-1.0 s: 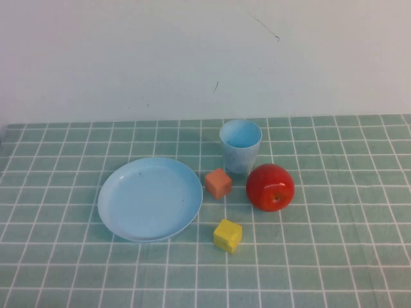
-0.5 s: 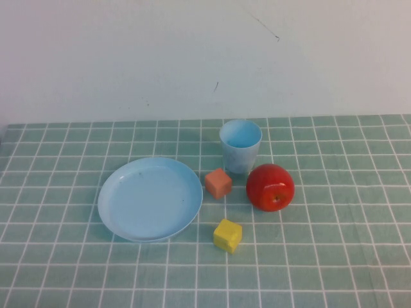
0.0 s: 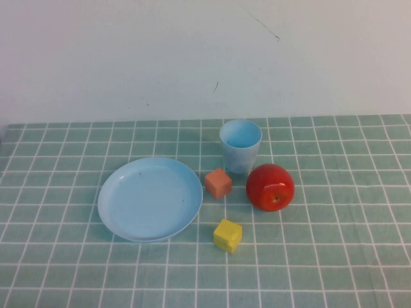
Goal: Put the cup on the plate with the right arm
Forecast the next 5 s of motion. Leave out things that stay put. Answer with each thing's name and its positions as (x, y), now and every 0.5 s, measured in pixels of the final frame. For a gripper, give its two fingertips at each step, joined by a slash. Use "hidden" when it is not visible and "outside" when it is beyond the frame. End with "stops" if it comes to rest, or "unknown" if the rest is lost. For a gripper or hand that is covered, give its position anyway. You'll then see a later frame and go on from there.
light blue cup: (240, 146) (240, 146) (240, 146) (240, 146) (240, 146) (240, 146) (240, 146) (240, 146) (240, 146) (226, 147) (191, 152)
robot's right gripper: outside outside outside outside outside outside outside (285, 92)/(290, 88) (249, 120)/(265, 114) (246, 139)/(260, 134) (238, 84)/(239, 84)

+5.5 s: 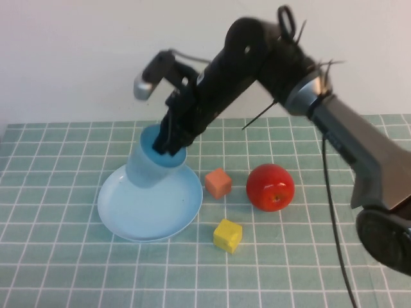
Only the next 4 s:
light blue cup: (155, 156) (155, 184) stops
robot's right gripper: (159, 145)/(160, 144) (164, 169)/(170, 160) (187, 56)/(187, 56) outside outside outside outside outside outside

